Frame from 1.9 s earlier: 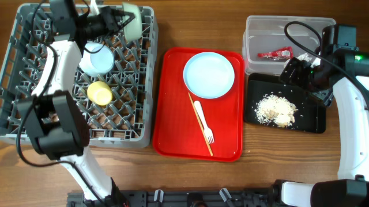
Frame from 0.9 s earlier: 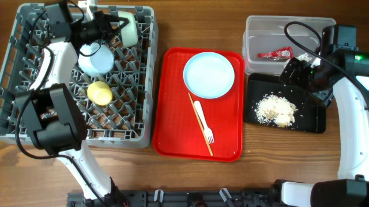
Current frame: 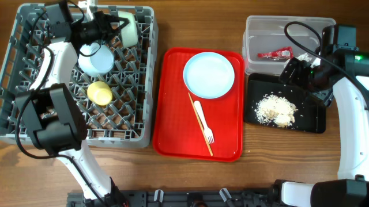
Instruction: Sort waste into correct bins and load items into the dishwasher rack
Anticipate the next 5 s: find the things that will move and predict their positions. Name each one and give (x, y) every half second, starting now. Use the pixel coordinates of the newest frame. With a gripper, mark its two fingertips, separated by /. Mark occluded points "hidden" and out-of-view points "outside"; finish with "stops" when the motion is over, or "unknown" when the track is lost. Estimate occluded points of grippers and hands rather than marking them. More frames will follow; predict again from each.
pale green bowl: (128, 29) (123, 33) (119, 40) stops
wooden chopstick: (201, 124) (201, 124) (201, 124) (201, 124) (201, 124) (201, 124) (201, 124) (198, 124) (190, 125) (175, 107) (159, 74)
robot's left gripper: (129, 22)/(129, 22) (124, 26)/(125, 22) (105, 33)/(107, 21) (84, 19)/(88, 5) (132, 62)/(154, 47) (176, 99)/(205, 95) (178, 126)/(204, 122) (182, 127)/(197, 125) (190, 124)/(190, 124) (175, 107)/(175, 107) (153, 68)/(153, 68)

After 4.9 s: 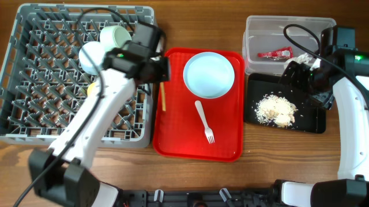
wooden chopstick: (161, 75) (147, 70) (143, 73) (144, 81) stops
robot's left gripper: (160, 71)/(160, 71) (139, 62)/(139, 62) (140, 68)/(143, 68) (133, 66)/(151, 68) (175, 91)/(195, 90) (199, 125)/(220, 124) (202, 131)/(215, 130) (206, 131)/(212, 130) (206, 130)/(211, 130) (207, 128)/(207, 128) (197, 133)/(208, 132)

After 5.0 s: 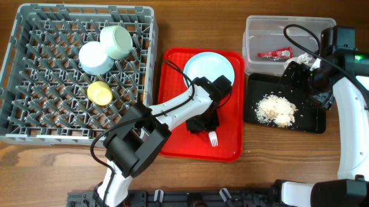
white plastic fork: (209, 124) (212, 124) (213, 124) (213, 124) (213, 124) (215, 127) (210, 124) (184, 101) (153, 74) (141, 67) (140, 67)
robot's left gripper: (197, 133)/(208, 132) (202, 133)/(214, 132) (212, 136)/(229, 135) (208, 138)/(225, 138) (206, 136)/(221, 135) (211, 136)/(213, 136) (206, 133)/(206, 133) (177, 95)/(177, 95) (139, 70)/(139, 70) (137, 73)/(144, 72) (134, 71)/(144, 69)

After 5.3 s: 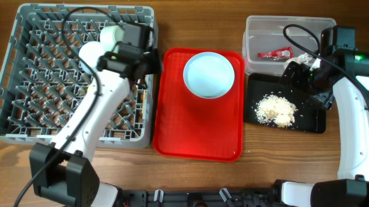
light blue plate: (209, 75) (209, 75) (201, 80) (188, 88) (190, 86) (181, 69) (158, 41) (145, 47) (145, 55) stops
robot's left gripper: (146, 62)/(161, 60) (196, 74)/(211, 77) (208, 93)/(220, 100) (210, 101)/(211, 101) (210, 100)/(210, 100) (212, 70)/(212, 70) (167, 37)/(167, 37) (149, 39)/(149, 38) (142, 46)/(158, 37) (115, 50)/(138, 38) (92, 94)/(120, 82)
robot's right gripper: (282, 83)/(311, 99) (282, 83)/(311, 99) (282, 83)/(311, 99) (282, 83)/(311, 99) (282, 83)/(311, 99) (282, 83)/(311, 99) (282, 83)/(311, 99) (282, 83)/(311, 99) (282, 83)/(311, 99) (269, 64)/(297, 75) (249, 52)/(278, 57)

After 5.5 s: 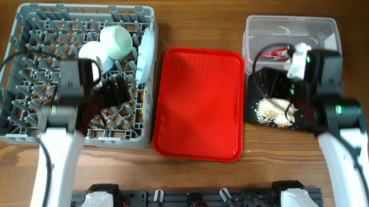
robot's left gripper: (96, 95)/(126, 86) (101, 105)/(132, 103) (101, 105)/(132, 103) (102, 105)/(132, 103) (102, 105)/(132, 103) (102, 105)/(133, 103) (102, 105)/(132, 103) (102, 105)/(132, 103) (102, 105)/(132, 103) (102, 106)/(133, 104) (99, 113)/(131, 114)
robot's right gripper: (256, 75)/(285, 79) (269, 100)/(301, 106) (265, 99)/(296, 106) (269, 86)/(303, 85) (265, 102)/(299, 96) (254, 108)/(285, 101) (257, 108)/(288, 103) (261, 106)/(291, 104) stops

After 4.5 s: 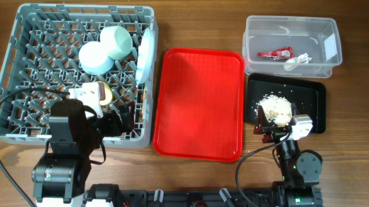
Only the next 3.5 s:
robot's left gripper: (102, 106)/(133, 104) (99, 113)/(131, 114) (103, 108)/(133, 111) (106, 103)/(137, 110) (113, 106)/(143, 116) stops

